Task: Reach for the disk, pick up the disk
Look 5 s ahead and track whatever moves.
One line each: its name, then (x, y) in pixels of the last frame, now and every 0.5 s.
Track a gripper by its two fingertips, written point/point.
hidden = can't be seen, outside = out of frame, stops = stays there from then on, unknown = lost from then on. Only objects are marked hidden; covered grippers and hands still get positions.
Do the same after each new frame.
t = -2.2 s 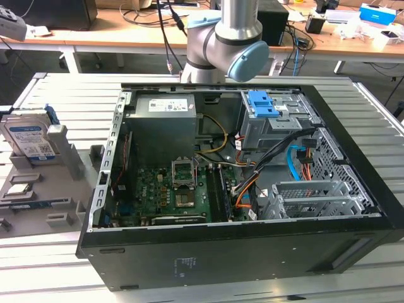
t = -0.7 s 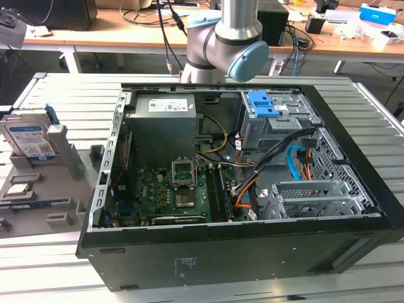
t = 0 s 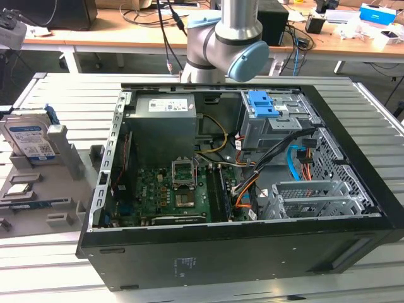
black robot gripper: outside outside outside (8, 112)/(1, 114) (9, 112)/(2, 114) (9, 111)/(2, 114) (10, 107)/(2, 111) (12, 103)/(3, 108) (14, 102)/(3, 108) (16, 100)/(3, 109) (18, 99)/(4, 110)

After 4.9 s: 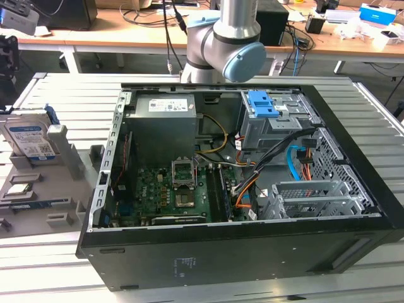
black robot gripper: (18, 98)/(4, 109) (19, 100)/(5, 111) (20, 101)/(6, 112) (21, 101)/(7, 114) (20, 101)/(7, 113) (19, 100)/(8, 113) (19, 100)/(8, 113) (19, 101)/(9, 113) (21, 107)/(10, 117) (22, 114)/(12, 122) (23, 118)/(15, 129)

